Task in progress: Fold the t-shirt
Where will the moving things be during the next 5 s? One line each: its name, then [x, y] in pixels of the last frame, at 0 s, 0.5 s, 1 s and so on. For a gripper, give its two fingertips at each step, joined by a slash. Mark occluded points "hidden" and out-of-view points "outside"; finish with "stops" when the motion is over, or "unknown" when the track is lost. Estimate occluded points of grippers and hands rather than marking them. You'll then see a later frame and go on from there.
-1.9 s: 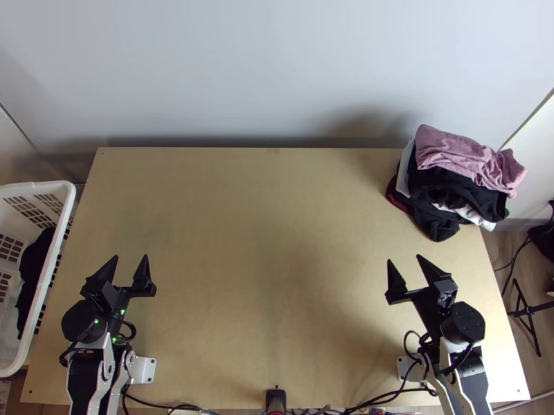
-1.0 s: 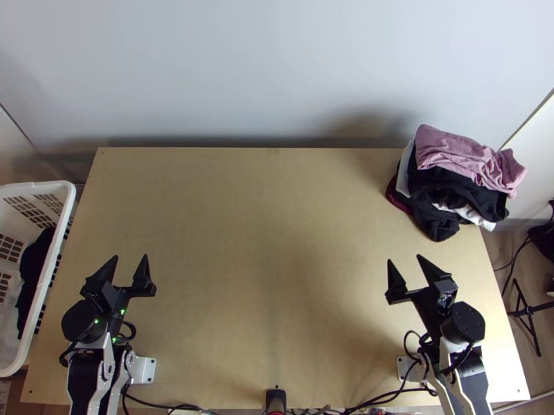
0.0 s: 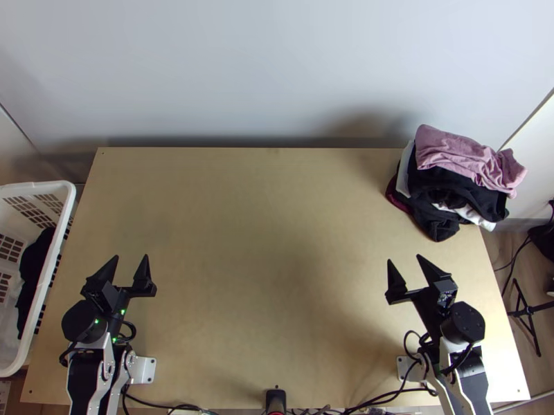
robot's left gripper: [123, 259]/[153, 259] [124, 259]/[153, 259] [125, 258]/[155, 259] [128, 258]/[158, 260] [132, 258]/[162, 261] [134, 257]/[164, 262] [129, 256]/[159, 259] [122, 249]/[153, 250] [111, 228]/[141, 226] [88, 157]/[120, 151] [76, 107]/[110, 99]
robot's right gripper: [386, 260]/[417, 255] [386, 261]/[417, 255] [383, 261]/[414, 255] [382, 262]/[412, 255] [380, 263]/[411, 255] [383, 262]/[415, 254] [392, 256]/[424, 252] [403, 241]/[438, 236] [419, 197]/[461, 191] [409, 142]/[450, 138] [392, 136]/[429, 133]

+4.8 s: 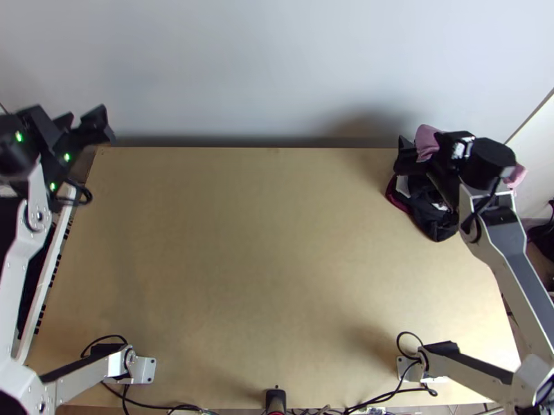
dark navy t-shirt: [33, 273] [33, 273] [33, 273] [33, 273] [33, 273] [33, 273] [33, 273] [30, 264] [22, 250] [10, 211] [51, 202]
robot's left gripper: [75, 114]/[109, 106] [70, 111]/[103, 101] outside/[26, 144] outside outside/[13, 249] [21, 279]/[40, 262] [42, 273]/[61, 257] [56, 260]/[56, 259] [10, 227]/[11, 226] outside outside
robot's right gripper: [397, 135]/[434, 132] [390, 136]/[426, 134] [388, 141]/[425, 138] [381, 152]/[418, 146] [382, 160]/[421, 151] [378, 166]/[418, 156] [379, 167]/[420, 157] [379, 168]/[419, 158] [378, 169]/[418, 159] [383, 168]/[424, 158] [388, 177]/[429, 168]

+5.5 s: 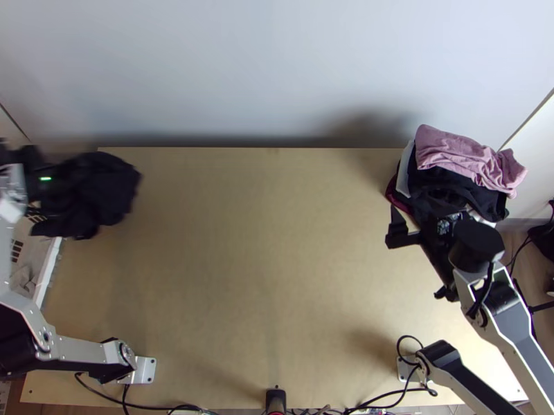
dark navy t-shirt: [91, 194] [200, 195] [251, 205] [257, 194] [251, 187] stops
robot's left gripper: [88, 170]/[89, 169] [201, 171]/[202, 171] [277, 186]/[278, 186] [270, 156]/[271, 156] [237, 143]/[255, 136] [201, 161]/[230, 156] [176, 190]/[208, 188] [159, 213]/[192, 213] [161, 222]/[193, 223] [158, 226]/[190, 227] [154, 228]/[186, 229]
robot's right gripper: [389, 204]/[428, 196] [394, 220]/[432, 213] [395, 231]/[431, 225] [391, 235]/[427, 229] [386, 237]/[421, 231] [371, 249]/[402, 242] [340, 251]/[368, 243] [301, 232]/[326, 224] [271, 218]/[296, 211] [258, 213]/[280, 207] [260, 211]/[260, 211]

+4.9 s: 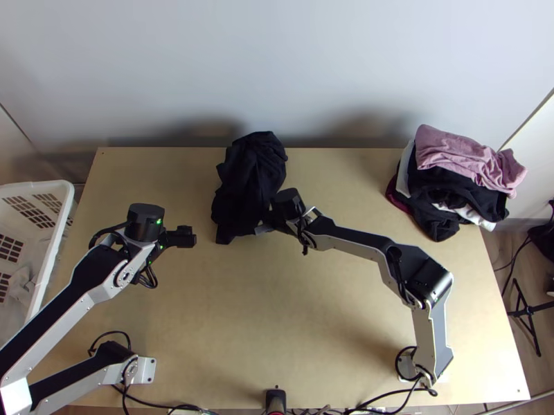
dark navy t-shirt: [250, 186] [249, 183] [258, 181] [269, 179] [280, 183] [283, 189] stops
robot's left gripper: [155, 227]/[187, 228] [155, 229]/[187, 230] [162, 230]/[193, 232] [167, 233]/[198, 237] [157, 234]/[187, 239] [155, 229]/[185, 234] [155, 229]/[186, 234] [155, 229]/[186, 234] [149, 230]/[180, 233] [146, 230]/[177, 233] [141, 230]/[173, 233]
robot's right gripper: [260, 214]/[262, 213] [261, 184]/[262, 183] [272, 140]/[273, 140] [296, 119]/[297, 118] [339, 138]/[340, 138] [342, 166]/[353, 165] [345, 185]/[373, 184] [332, 221]/[359, 216] [323, 221]/[349, 216] [330, 215]/[356, 210] [332, 212]/[337, 210]

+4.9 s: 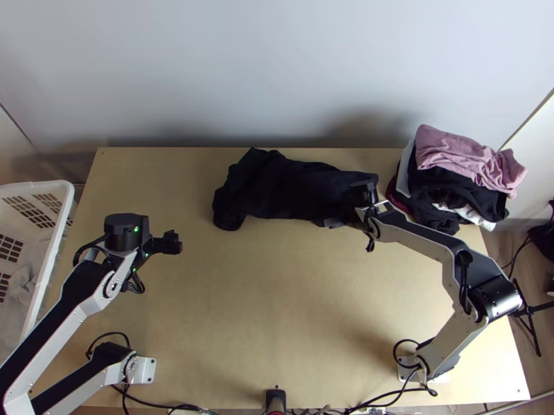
dark navy t-shirt: [286, 189] [285, 188] [285, 177] [282, 176] [281, 176] [280, 176] [281, 174] [287, 169] [258, 191] [256, 270] [255, 261]
robot's left gripper: [143, 230]/[174, 232] [134, 230]/[166, 232] [147, 226]/[178, 230] [198, 227]/[225, 237] [253, 235]/[277, 251] [260, 230]/[284, 244] [260, 223]/[261, 224] [186, 162]/[186, 162] [74, 136]/[74, 136] [24, 207]/[24, 207] [61, 295]/[61, 295]
robot's right gripper: [329, 214]/[343, 211] [332, 201]/[332, 201] [323, 136]/[323, 135] [319, 108]/[320, 108] [319, 107]/[320, 107] [317, 112]/[318, 112] [318, 112]/[319, 112] [359, 89]/[359, 89] [456, 86]/[457, 86] [498, 182]/[499, 182] [483, 226]/[482, 225]

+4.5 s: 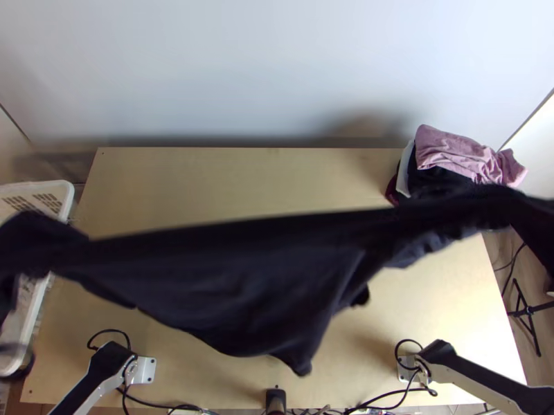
dark navy t-shirt: [256, 270] [255, 261] [254, 252] [253, 235] [255, 219] [257, 219] [261, 236] stops
robot's left gripper: [24, 207]/[24, 207] [61, 295]/[61, 295] [135, 190]/[135, 190] [169, 159]/[169, 159] [168, 147]/[168, 147] [168, 159]/[168, 159] [177, 201]/[177, 201] [161, 217]/[184, 219] [147, 247]/[171, 250] [150, 272]/[174, 278] [150, 267]/[173, 271]
robot's right gripper: [498, 182]/[499, 182] [483, 226]/[482, 225] [373, 157]/[373, 157] [346, 134]/[346, 134] [352, 117]/[353, 117] [347, 135]/[347, 135] [339, 189]/[339, 189] [326, 218]/[351, 210] [332, 258]/[359, 246] [329, 296]/[353, 285] [314, 319]/[336, 308]

